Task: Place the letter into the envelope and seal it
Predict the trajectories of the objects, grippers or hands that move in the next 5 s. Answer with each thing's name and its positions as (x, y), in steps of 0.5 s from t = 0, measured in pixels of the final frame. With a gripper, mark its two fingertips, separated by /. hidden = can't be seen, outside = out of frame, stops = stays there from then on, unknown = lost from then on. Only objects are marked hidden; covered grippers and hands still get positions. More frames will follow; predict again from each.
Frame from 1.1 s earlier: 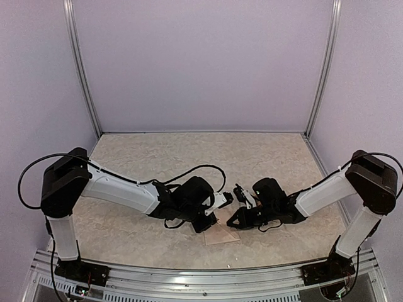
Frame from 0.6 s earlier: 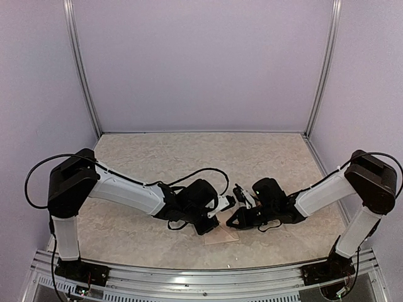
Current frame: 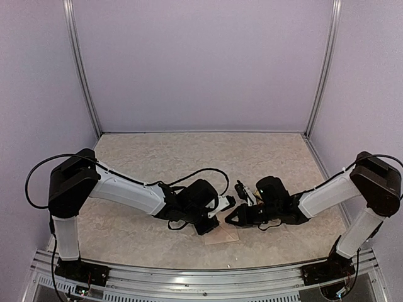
peach envelope: (218, 226) (218, 226) (220, 228) (222, 229) (222, 229) (222, 229) (222, 229) (222, 229) (222, 229) (224, 231) (224, 232)
robot's left gripper: (216, 222)/(216, 223) (216, 222)/(216, 223) (214, 220)/(218, 227) (212, 213)/(220, 227) (209, 213)/(219, 227) (207, 211)/(214, 215) (211, 219)/(213, 220) (211, 221)/(212, 221) (210, 221)/(211, 221) (210, 220)/(211, 220) (216, 220)/(218, 220)
robot's right gripper: (226, 220)/(227, 220) (222, 220)/(222, 220) (221, 221)/(221, 221) (221, 221)/(221, 221) (221, 221)/(221, 221) (221, 214)/(221, 214) (220, 220)/(220, 220) (218, 225)/(218, 225) (219, 229)/(219, 229) (222, 232)/(222, 232) (221, 233)/(221, 233)

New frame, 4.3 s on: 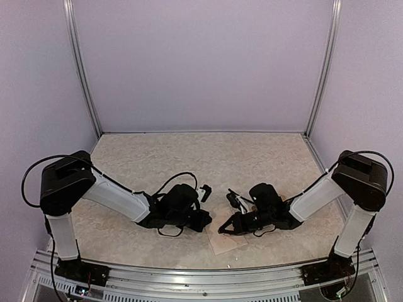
robot's left gripper: (210, 220)/(211, 220) (212, 216)/(213, 217) (219, 224)/(219, 224) (219, 224)/(219, 224) (218, 224)/(218, 224) (217, 223)/(217, 223) (216, 223)/(217, 223) (216, 223)/(217, 223) (216, 223)/(216, 223) (199, 193)/(217, 197) (163, 161)/(181, 160)
robot's right gripper: (221, 230)/(221, 230) (221, 233)/(222, 233) (222, 234)/(222, 234) (220, 237)/(221, 237) (226, 241)/(227, 241) (221, 230)/(222, 230) (221, 232)/(221, 232) (224, 232)/(224, 232) (227, 234)/(228, 234) (220, 213)/(231, 211) (234, 178)/(252, 177)

